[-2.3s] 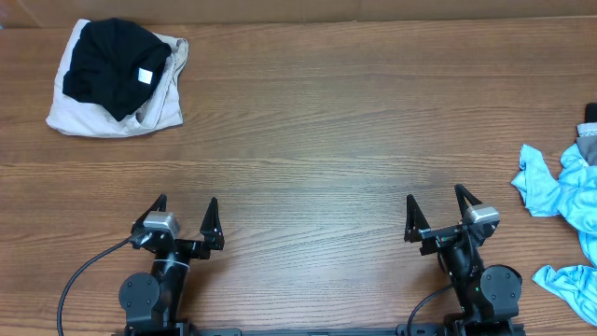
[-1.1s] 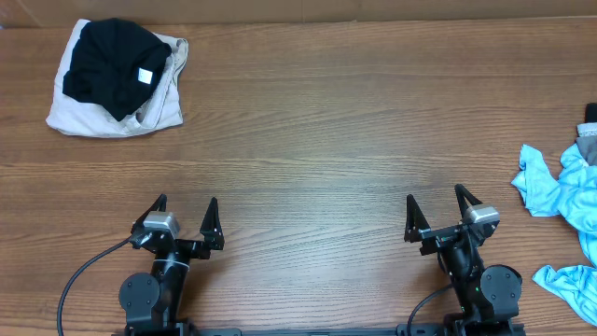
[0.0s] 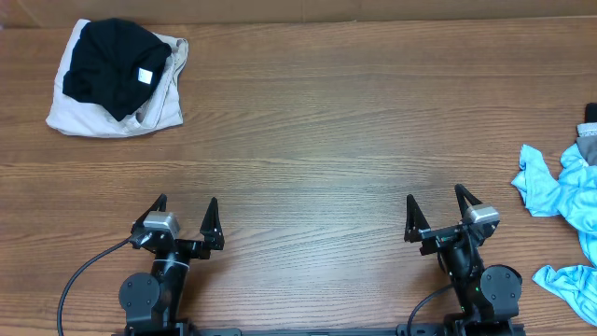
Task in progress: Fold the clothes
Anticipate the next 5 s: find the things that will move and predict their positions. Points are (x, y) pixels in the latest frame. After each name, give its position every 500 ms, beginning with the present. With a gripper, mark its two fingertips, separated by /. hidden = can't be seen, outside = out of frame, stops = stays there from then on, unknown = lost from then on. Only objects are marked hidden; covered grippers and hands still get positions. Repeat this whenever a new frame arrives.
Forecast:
robot's left gripper: (166, 197)/(213, 200) (166, 197)/(213, 200) (166, 197)/(213, 200) (166, 197)/(213, 200) (166, 197)/(213, 200) (166, 197)/(213, 200) (166, 197)/(213, 200) (166, 197)/(213, 200) (171, 194)/(219, 202) (163, 162)/(214, 171) (171, 131)/(217, 135)
robot's right gripper: (410, 197)/(455, 186) (410, 197)/(455, 186) (410, 197)/(455, 186) (410, 197)/(455, 186) (410, 197)/(455, 186) (410, 197)/(455, 186) (411, 196)/(457, 186) (409, 197)/(454, 185) (410, 194)/(457, 180) (408, 157)/(454, 145) (391, 123)/(432, 124)

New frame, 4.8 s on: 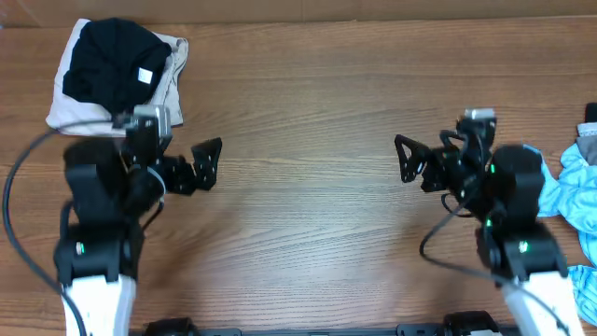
light blue printed t-shirt: (583, 219) (583, 219) (583, 219) (583, 219) (579, 217) (546, 206) (459, 190) (401, 199) (394, 200) (394, 200) (408, 193)
grey garment: (590, 149) hidden hidden hidden hidden (584, 157) (549, 189) (506, 189) (500, 189) (500, 189) (512, 191)
black garment: (591, 114) (591, 114) (591, 114) (591, 114) (591, 114) (584, 125) (543, 170) (496, 181) (490, 182) (490, 182) (505, 186)
robot's left gripper: (171, 138)/(218, 142) (175, 135)/(219, 136) (181, 140)/(222, 139) (181, 137)/(223, 137) (183, 134)/(223, 135) (183, 117)/(218, 119) (149, 94)/(189, 93) (147, 104)/(186, 100) (225, 128)/(259, 133) (283, 177)/(313, 188) (284, 180)/(311, 190)
robot's right gripper: (396, 139)/(439, 134) (384, 118)/(423, 124) (510, 144)/(529, 185) (532, 175)/(549, 216) (531, 186)/(532, 187) (468, 154)/(468, 154) (313, 147)/(314, 147) (300, 154)/(336, 156) (405, 137)/(449, 149) (409, 143)/(453, 147) (428, 155)/(435, 155)

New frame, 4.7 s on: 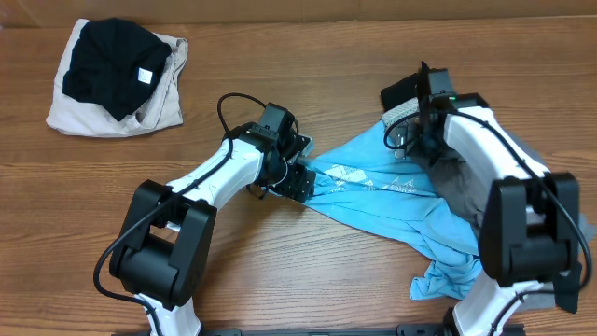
light blue printed t-shirt: (394, 200) (417, 189) (438, 180) (450, 175) (450, 175) (450, 175) (450, 175) (450, 175) (392, 178) (365, 181) (362, 183)
grey garment: (500, 189) (520, 193) (541, 194) (560, 205) (568, 224) stops
black garment: (490, 182) (515, 188) (543, 193) (566, 228) (569, 280) stops
robot's left gripper: (282, 182)/(311, 193) (284, 179)/(310, 189) (280, 177)/(307, 187) (279, 177)/(307, 187) (279, 175)/(308, 185) (277, 174)/(308, 184) (262, 141)/(297, 148) (214, 104)/(256, 104) (173, 117)/(214, 112) (163, 118)/(205, 113) (176, 114)/(216, 112)
robot's right gripper: (406, 153)/(448, 155) (439, 149)/(441, 149) (529, 129)/(531, 130) (583, 128)/(585, 130) outside (592, 76)/outside (479, 112)/(514, 141) (403, 142)/(439, 157) (330, 164)/(368, 160) (263, 206)/(299, 186) (314, 157)/(355, 156)

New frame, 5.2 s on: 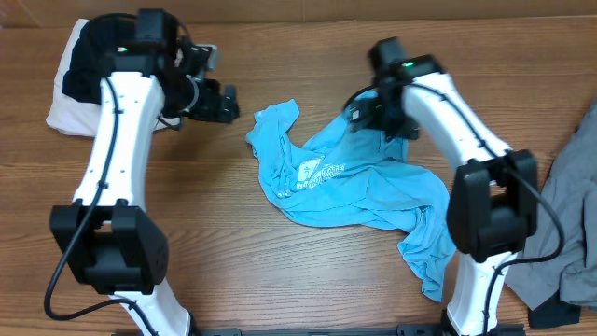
light blue printed t-shirt: (362, 183) (362, 183) (362, 183) (368, 176) (382, 158) (395, 156) (397, 161) (397, 162) (397, 162) (397, 162) (389, 154)
robot's left gripper: (200, 112)/(240, 114) (219, 117)/(258, 122) (219, 114)/(259, 119) (213, 100)/(250, 106) (202, 58)/(246, 66) (219, 67)/(260, 77) (277, 104)/(311, 112) (312, 118)/(349, 131) (312, 116)/(341, 122) (330, 127)/(331, 127) (310, 118)/(310, 118)
robot's right gripper: (358, 127)/(399, 133) (386, 113)/(421, 117) (382, 129)/(402, 130) (396, 107)/(397, 107) (416, 51)/(416, 51) (434, 46)/(434, 46) (430, 60)/(430, 60) (434, 60)/(434, 60) (435, 60)/(435, 60) (437, 60)/(438, 60) (440, 59)/(440, 59)

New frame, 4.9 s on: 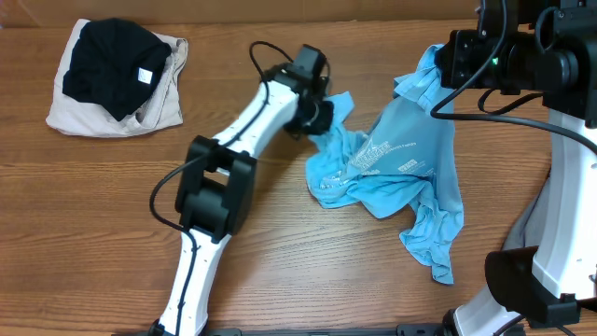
light blue printed t-shirt: (396, 162) (361, 120) (368, 102) (334, 153) (328, 166) (333, 150) (328, 156) stops
robot's left gripper: (321, 128)/(321, 128) (243, 40)/(244, 40) (161, 5)/(161, 5) (91, 71)/(91, 71) (127, 37)/(127, 37) (209, 26)/(209, 26) (212, 41)/(252, 42) (202, 43)/(245, 43) (165, 67)/(222, 69) (168, 121)/(225, 125) (180, 125)/(232, 126)
robot's right gripper: (439, 60)/(439, 60) (462, 45)/(462, 45) outside outside outside (518, 30)/(518, 31) (437, 50)/(470, 66) (443, 55)/(478, 77) (469, 47)/(519, 71) (477, 140)/(530, 169) (433, 206)/(473, 234)

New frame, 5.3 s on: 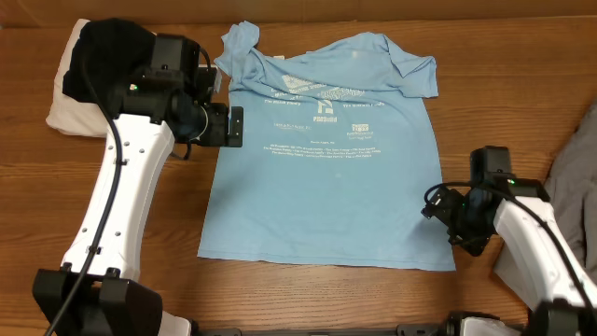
light blue printed t-shirt: (326, 159) (326, 159) (341, 155) (356, 152) (371, 149) (388, 149) (388, 149) (383, 150) (373, 154) (345, 170) (328, 179)
robot's left gripper: (191, 133)/(239, 134) (193, 133)/(241, 133) (193, 132)/(241, 132) (195, 112)/(243, 112) (210, 105)/(252, 104) (216, 95)/(257, 99) (230, 89)/(261, 95) (241, 96)/(253, 98) (215, 154)/(216, 154) (195, 187)/(195, 187) (180, 219)/(189, 218)
robot's right gripper: (426, 215)/(456, 240) (430, 218)/(447, 235) (444, 213)/(444, 213) (507, 156)/(507, 156) (520, 150)/(521, 151) (544, 104)/(569, 138) (525, 93)/(553, 125) (499, 86)/(530, 114) (492, 95)/(524, 123) (459, 106)/(494, 131) (469, 100)/(511, 125)

